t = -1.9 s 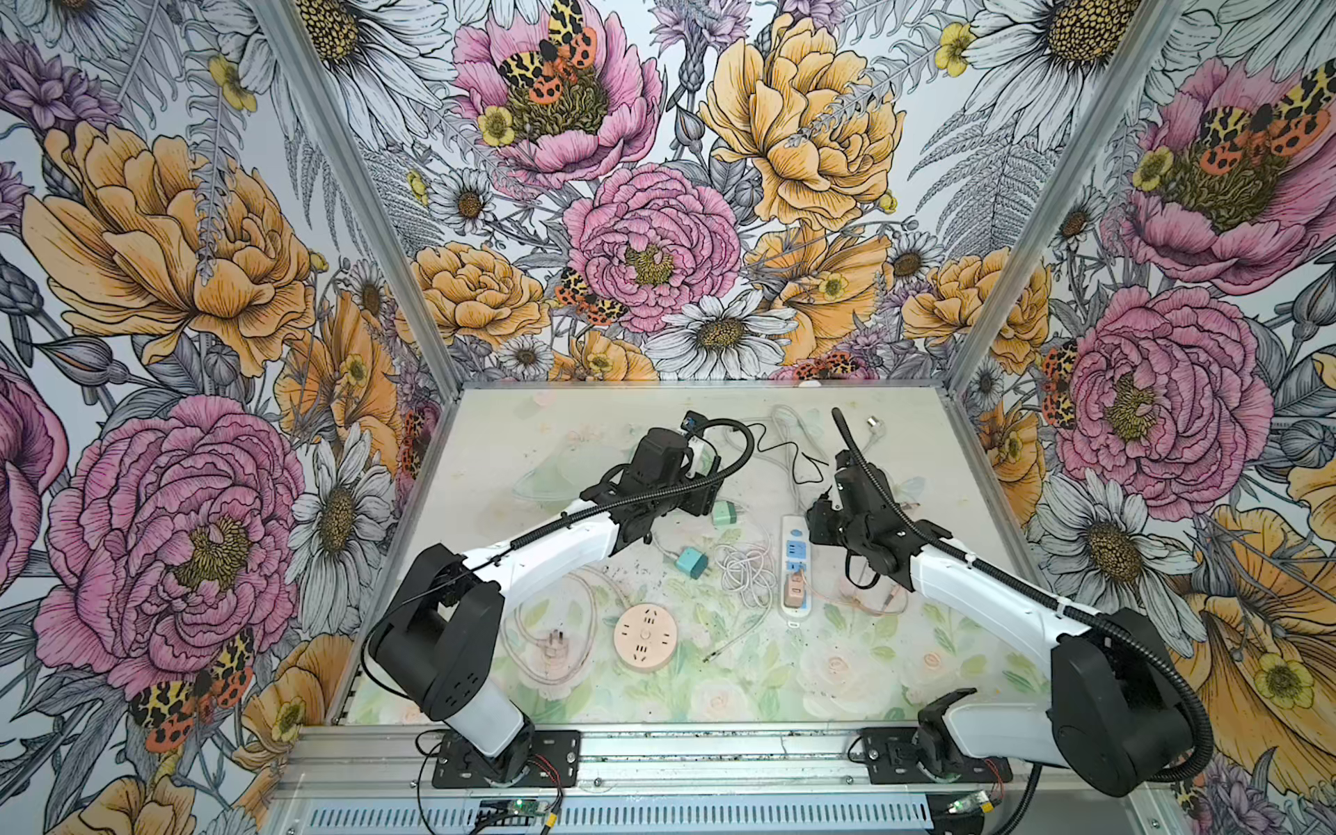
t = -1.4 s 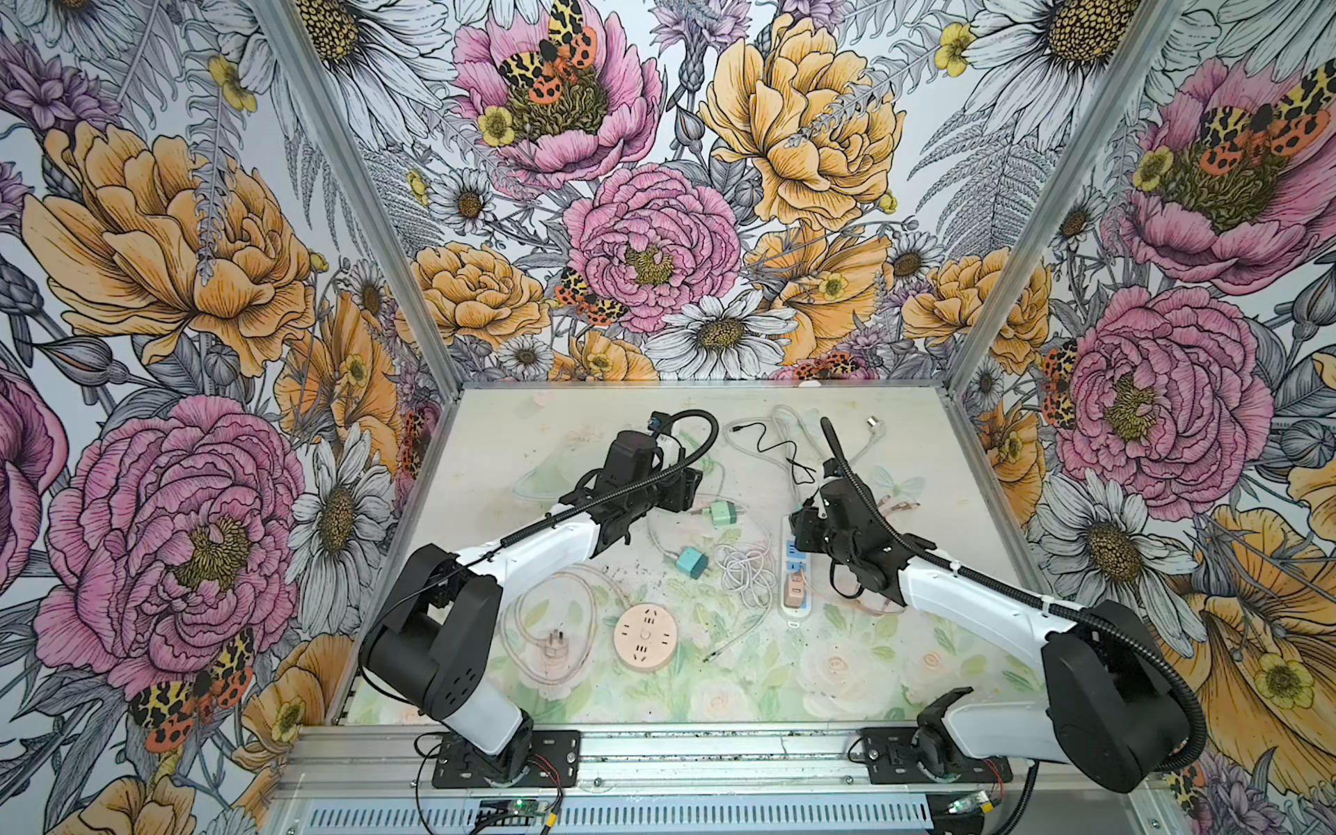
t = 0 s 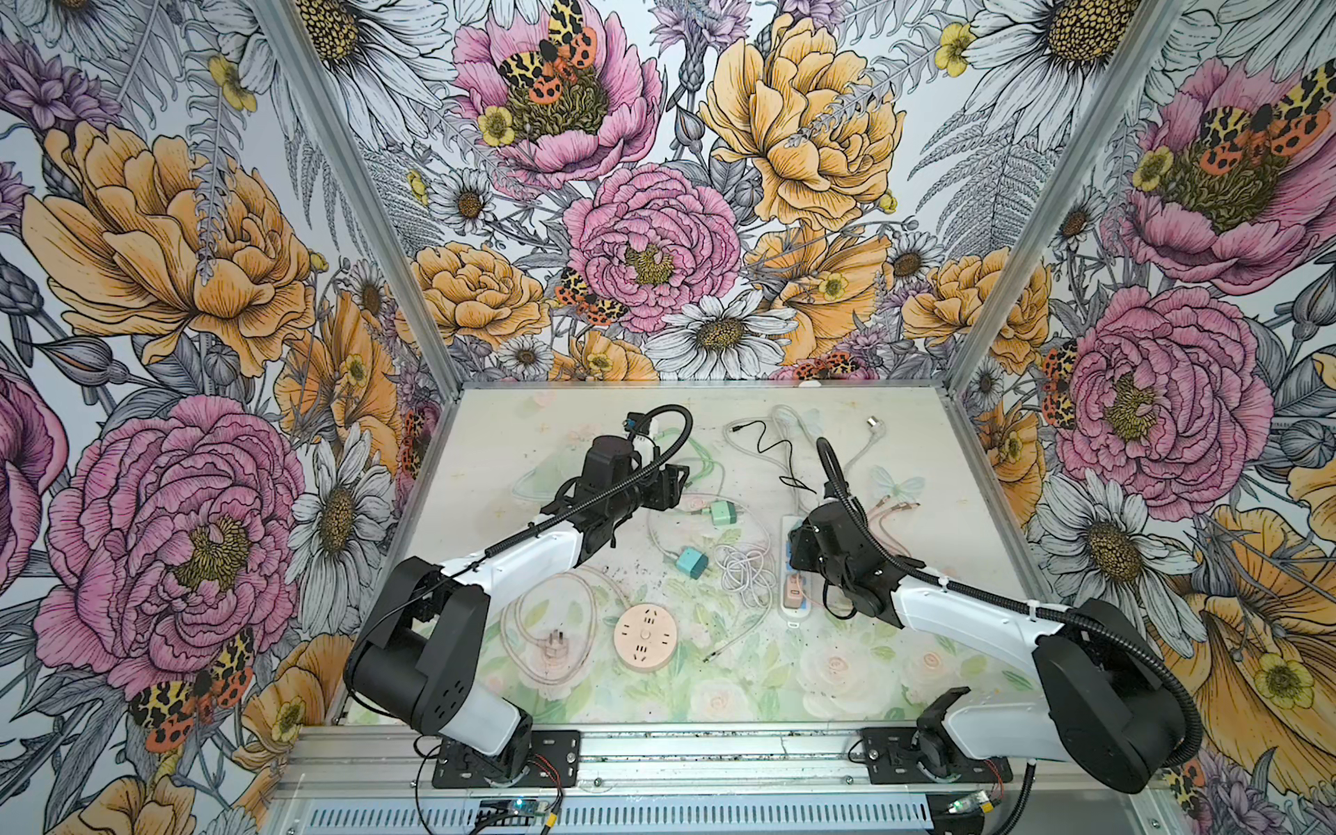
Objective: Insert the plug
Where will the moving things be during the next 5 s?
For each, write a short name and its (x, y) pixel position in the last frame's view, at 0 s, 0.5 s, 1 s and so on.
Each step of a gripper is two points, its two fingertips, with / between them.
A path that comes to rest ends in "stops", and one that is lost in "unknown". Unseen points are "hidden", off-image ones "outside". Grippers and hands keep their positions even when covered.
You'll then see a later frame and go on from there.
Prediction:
white rectangular power strip: (795, 568) (795, 568) (795, 568) (793, 565) (789, 559) (784, 552) (781, 549) stops
robot's left gripper: (657, 466)/(687, 471) (657, 466)/(687, 471) (657, 467)/(687, 472) (657, 467)/(687, 472) (657, 468)/(687, 472) (671, 469)/(701, 474) (679, 469)/(710, 474) (682, 483)/(708, 486) (703, 494)/(724, 496) stops

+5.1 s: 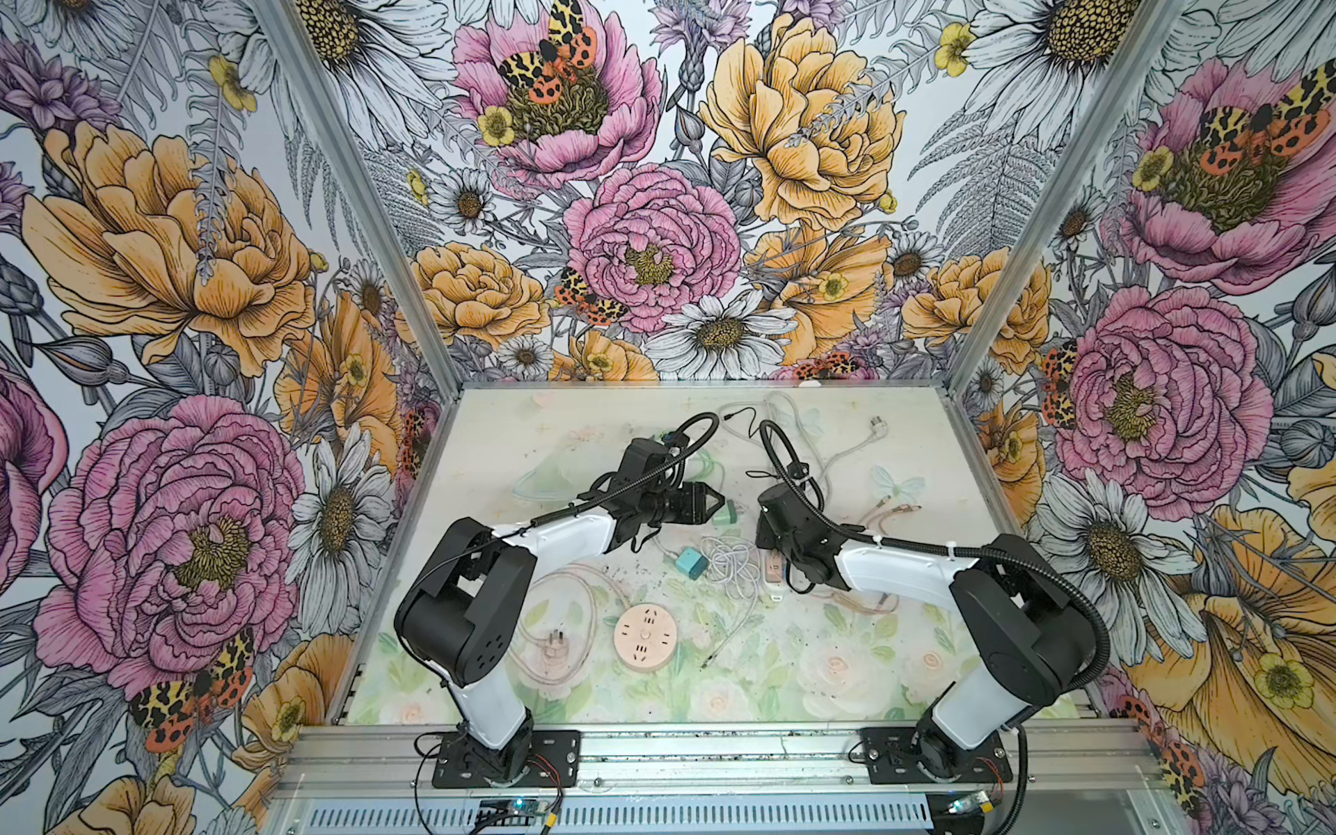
teal charger plug with white cable: (691, 562) (678, 562) (666, 562) (666, 565) (666, 566) (666, 566) (666, 566) (663, 564) (662, 564) hidden hidden
white rectangular power strip: (772, 547) (761, 554) (749, 562) (746, 562) (745, 562) (745, 559) stops
robot's left gripper: (705, 500)/(723, 501) (704, 502)/(723, 503) (702, 522)/(719, 522) (708, 541)/(720, 540) (706, 544)/(718, 542) (705, 536)/(716, 535) (709, 530)/(721, 529) (718, 547)/(725, 546) (732, 541)/(737, 541) (734, 541)/(738, 540) (723, 548)/(728, 547)
robot's right gripper: (769, 526)/(781, 528) (746, 528)/(759, 530) stops

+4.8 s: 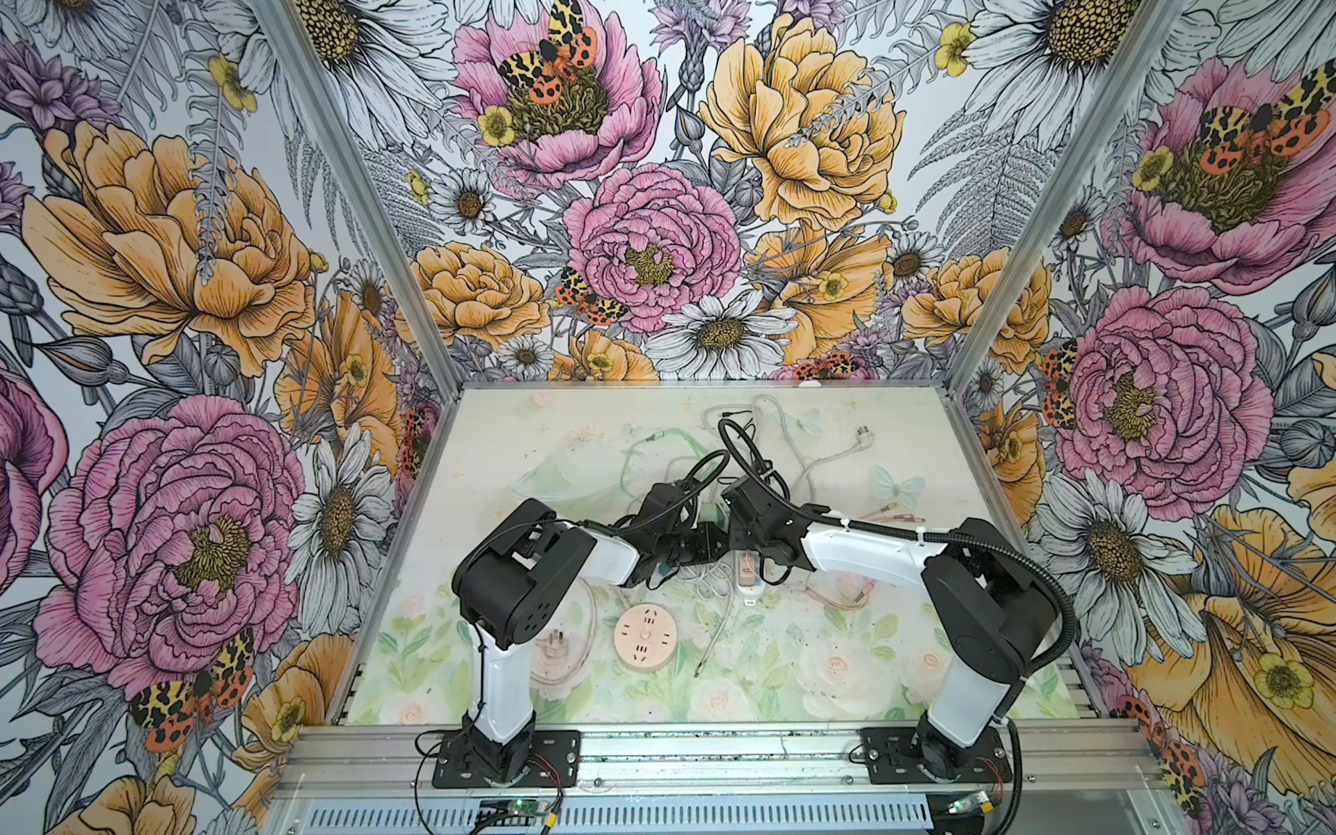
white rectangular power strip: (747, 549) (747, 549) (750, 550) (769, 560) (794, 570) (799, 574) (800, 574) (801, 576) (809, 574) (820, 570) (820, 570)
robot's left gripper: (730, 545)/(735, 544) (725, 549)/(730, 548) (732, 550)/(737, 549) (749, 557)/(754, 557) (748, 561)/(753, 561) (746, 556)/(752, 556) (754, 540)/(763, 541) (768, 587)/(775, 589) (786, 579)/(794, 581) (782, 558)/(790, 560) (781, 559)/(789, 560)
robot's right gripper: (744, 532)/(758, 533) (744, 533)/(757, 533) (746, 531)/(759, 532) (761, 540)/(776, 540) (783, 556)/(804, 556) (789, 560)/(824, 558) (826, 496)/(866, 501) (878, 488)/(906, 495) (864, 540)/(878, 544) (852, 575)/(852, 575) (838, 592)/(839, 592)

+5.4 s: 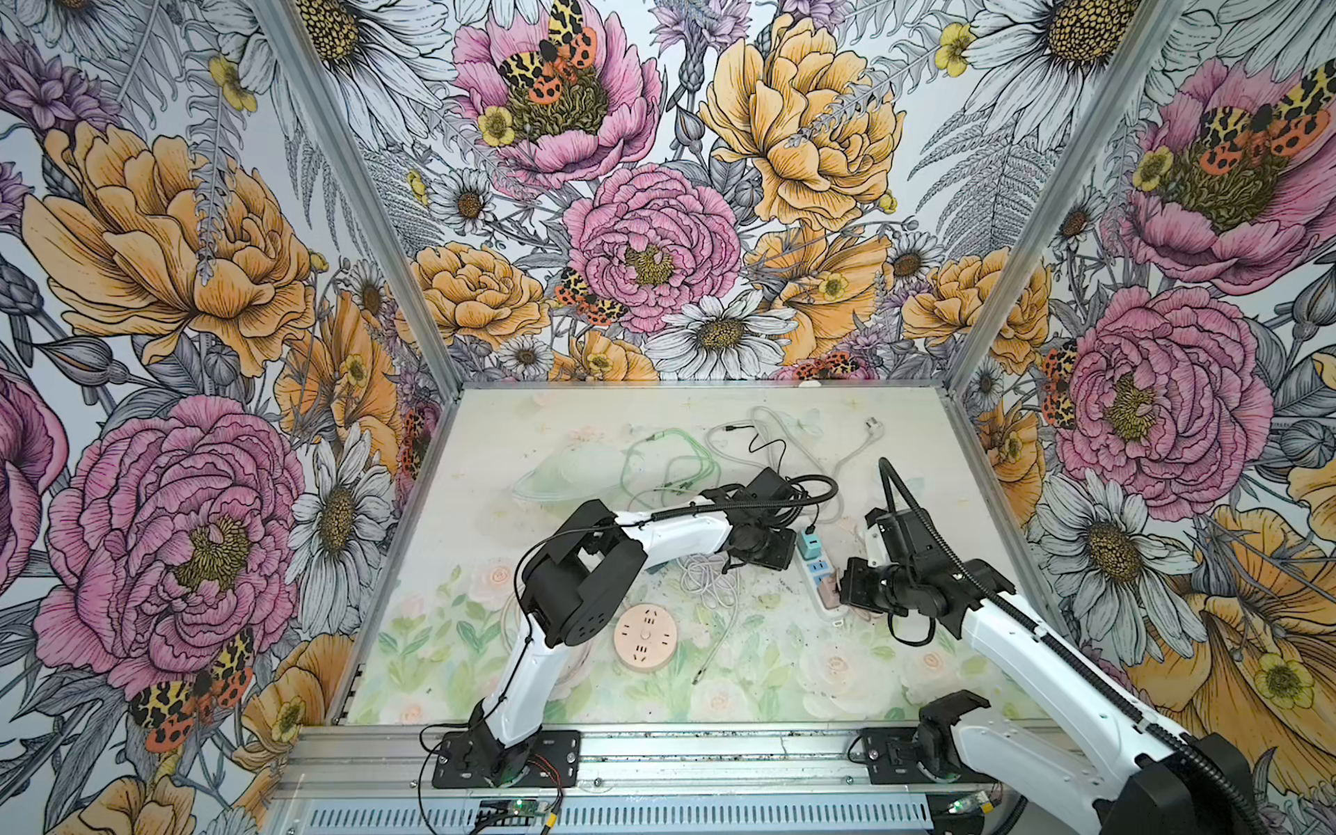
robot's left gripper: (782, 560)/(790, 562) (780, 530)/(792, 534) (675, 513)/(695, 518) (629, 556)/(656, 558) (635, 555)/(667, 552) (633, 562)/(666, 555) (641, 564)/(663, 560) (641, 542)/(663, 545) (601, 482)/(624, 483) (587, 481)/(611, 482) (582, 492)/(606, 492)
robot's right gripper: (837, 587)/(838, 587) (858, 583)/(875, 588) (870, 486)/(899, 494) (772, 484)/(797, 486) (747, 490)/(777, 491) (744, 494)/(774, 493) (743, 493)/(774, 492) (737, 486)/(763, 487) (736, 483)/(760, 483) (708, 544)/(731, 542) (693, 574)/(713, 569)

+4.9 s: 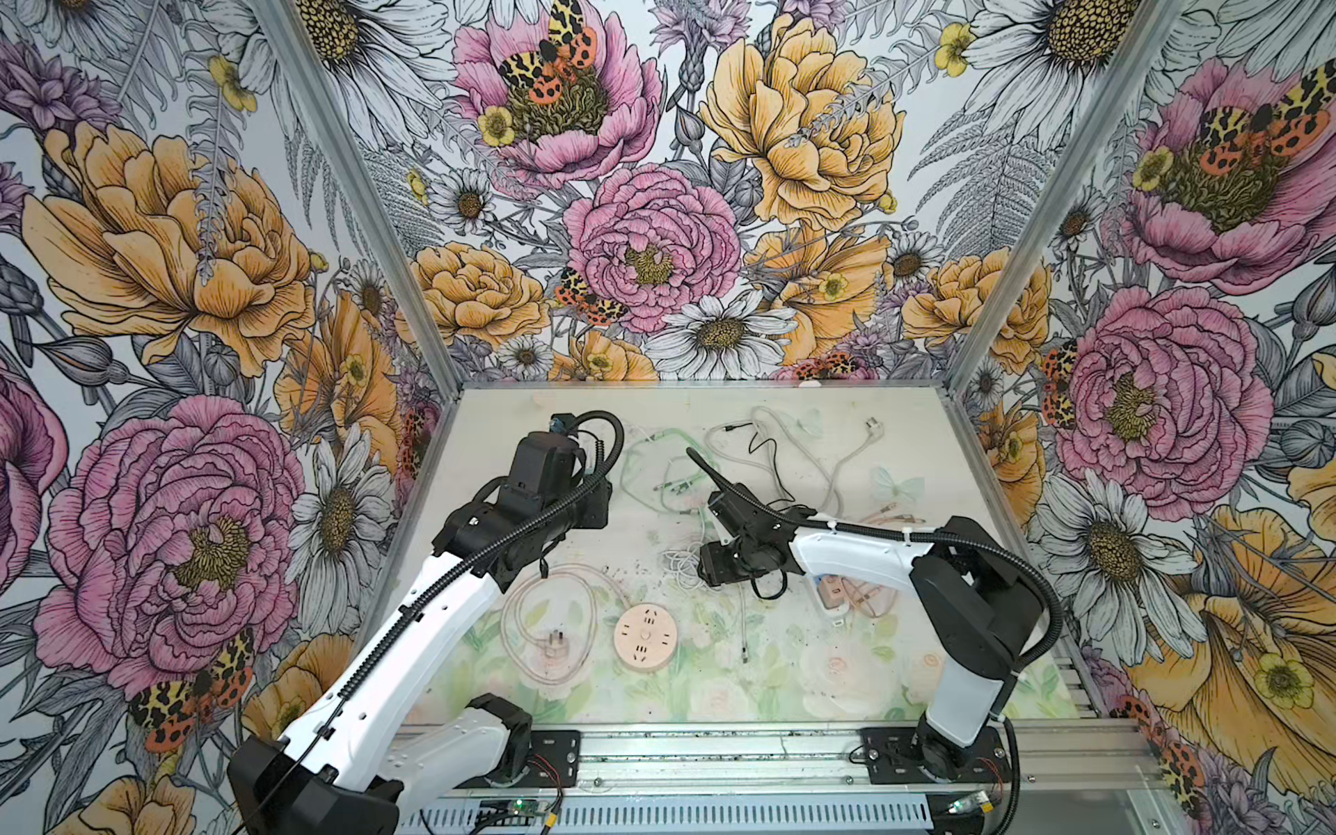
bundled white cable: (691, 568) (659, 560) (607, 532) (570, 512) (568, 511) hidden hidden hidden hidden (568, 511) (568, 511)
robot's left gripper: (584, 488)/(608, 488) (573, 495)/(597, 494) (522, 487)/(547, 480) (524, 506)/(549, 498) (569, 504)/(593, 503) (622, 522)/(644, 529) (630, 525)/(652, 533) (643, 521)/(664, 532) (636, 520)/(669, 538) (642, 604)/(649, 605) (634, 694)/(637, 694)
robot's right gripper: (699, 573)/(724, 568) (670, 554)/(672, 553) (577, 490)/(578, 490) (581, 519)/(604, 516) (661, 482)/(684, 478) (648, 504)/(665, 497) (645, 509)/(660, 502) (642, 518)/(652, 512) (651, 529)/(657, 526) (667, 516)/(675, 513) (665, 519)/(672, 515)

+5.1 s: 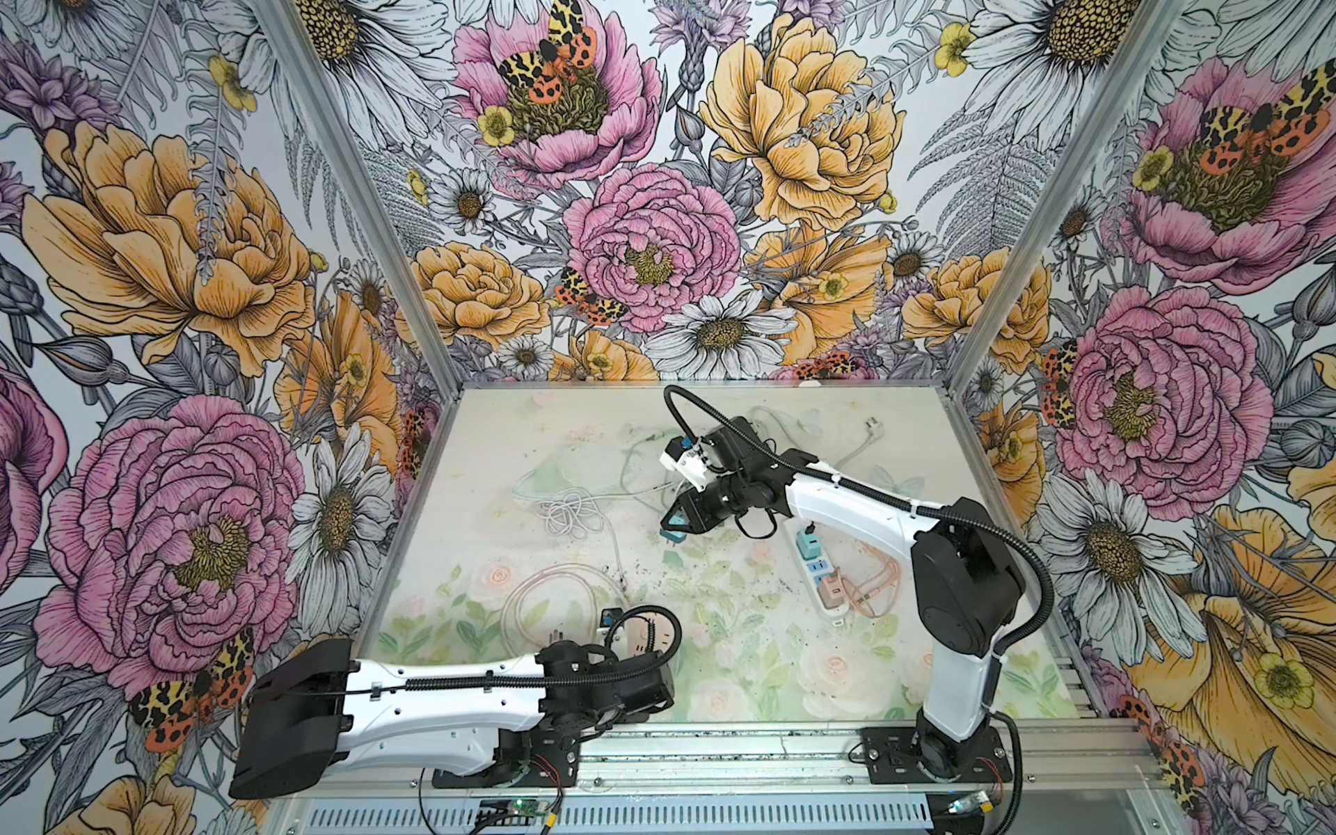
teal charger plug with white cable: (676, 528) (672, 545) (662, 568) (662, 580) (658, 582) (653, 584) (647, 582) (641, 580) (649, 580) stops
round pink power socket: (645, 635) (649, 628) (658, 612) (658, 612) (658, 612) (653, 614) (645, 610) (641, 605) (649, 605) stops
robot's left gripper: (627, 694)/(631, 694) (637, 660)/(641, 659) (626, 606)/(634, 604) (556, 593)/(567, 588) (551, 588)/(562, 584) (554, 589)/(565, 585) (560, 591)/(571, 587) (562, 592)/(575, 587) (559, 586)/(572, 581) (557, 582)/(570, 577) (577, 538)/(598, 533)
robot's right gripper: (664, 524)/(672, 519) (661, 538)/(668, 532) (650, 566)/(655, 555) (651, 582)/(655, 570) (644, 588)/(647, 576) (644, 592)/(646, 580) (639, 593)/(640, 580) (637, 591)/(638, 578) (643, 586)/(646, 573) (666, 600)/(671, 576) (717, 578)/(730, 551)

